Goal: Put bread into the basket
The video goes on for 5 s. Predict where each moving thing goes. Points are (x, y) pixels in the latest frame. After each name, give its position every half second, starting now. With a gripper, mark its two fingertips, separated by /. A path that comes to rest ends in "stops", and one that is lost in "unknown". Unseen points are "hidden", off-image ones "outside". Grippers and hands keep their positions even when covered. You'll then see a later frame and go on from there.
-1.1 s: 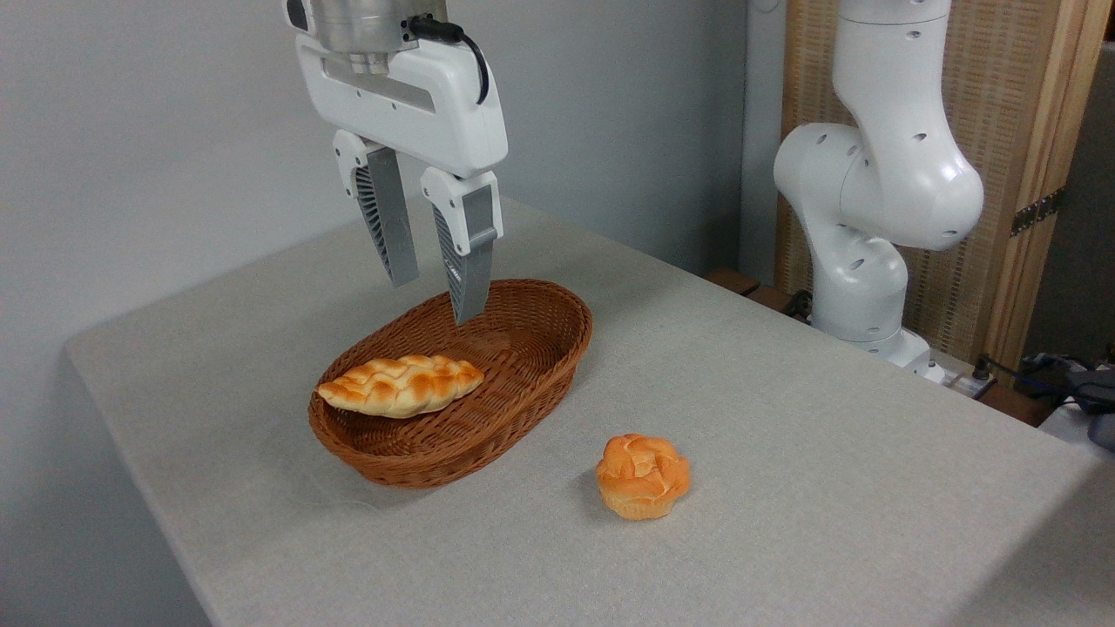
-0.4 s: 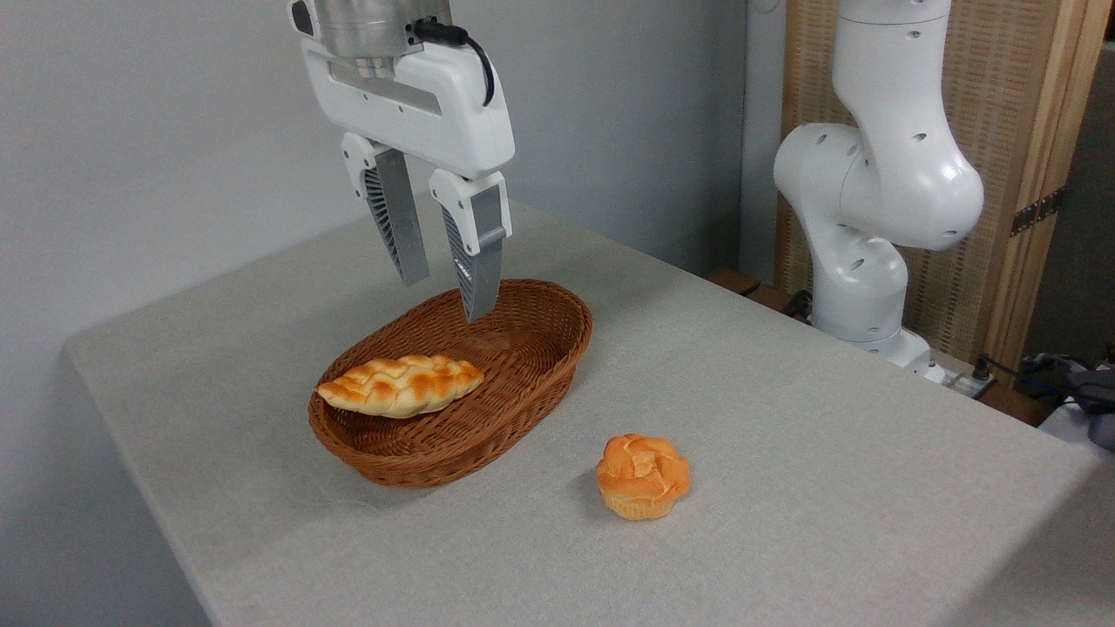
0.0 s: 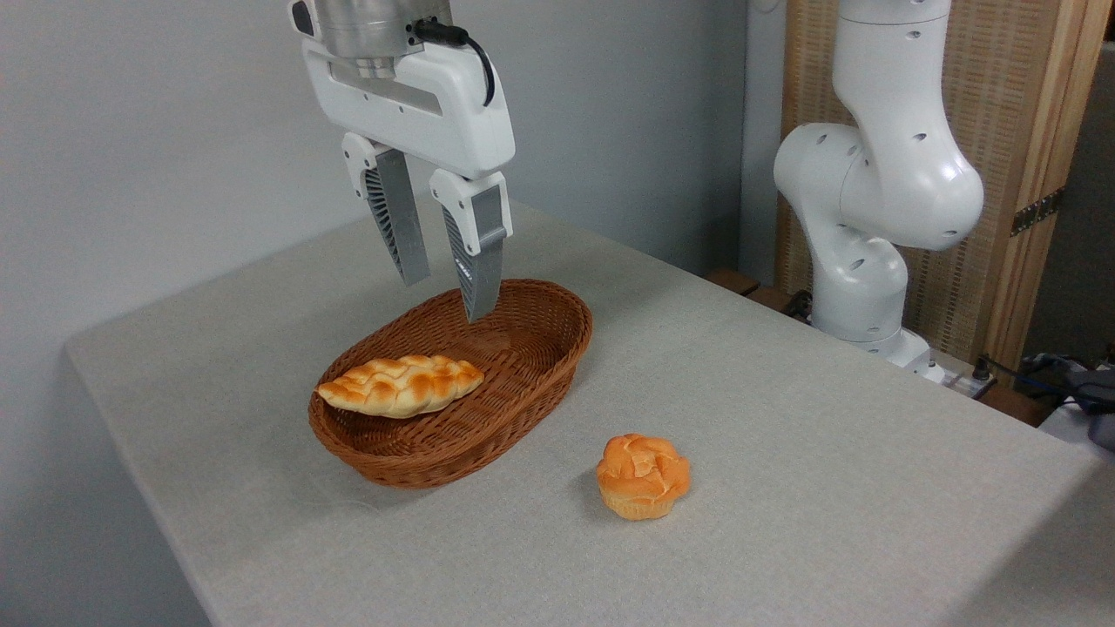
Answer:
orange muffin-shaped bread: (643, 475) (643, 475) (643, 475) (643, 475) (643, 475) (643, 475) (642, 474) (640, 471) (621, 442) (576, 373) (538, 321)
robot gripper: (415, 280)/(481, 319) (425, 279)/(490, 316) (478, 289)/(541, 328) (537, 307)/(600, 348) (565, 370)/(623, 411) (598, 428)/(650, 471) (614, 457)/(661, 500) (617, 459)/(658, 498) (602, 433)/(636, 465) (556, 362)/(587, 389) (516, 304)/(546, 329)

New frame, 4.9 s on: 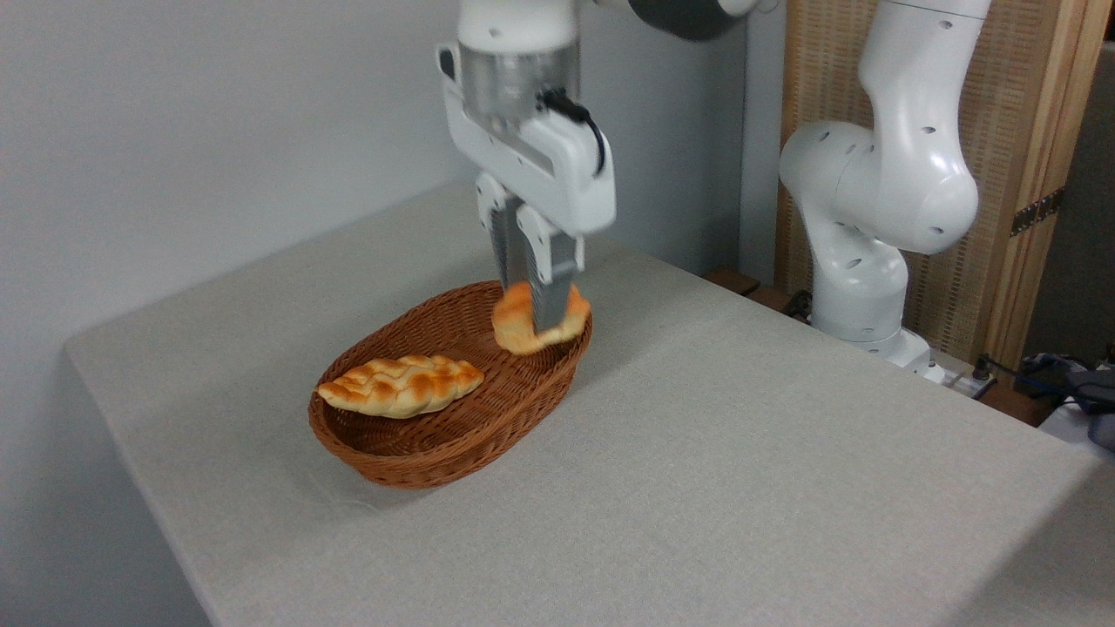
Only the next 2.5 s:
orange muffin-shaped bread: (540, 317) (528, 336) (515, 354) (505, 369) stops
robot gripper: (519, 305)/(549, 329) (502, 300)/(534, 327) (484, 295)/(519, 325) (467, 289)/(506, 322) (450, 277)/(499, 313) (434, 266)/(492, 303)

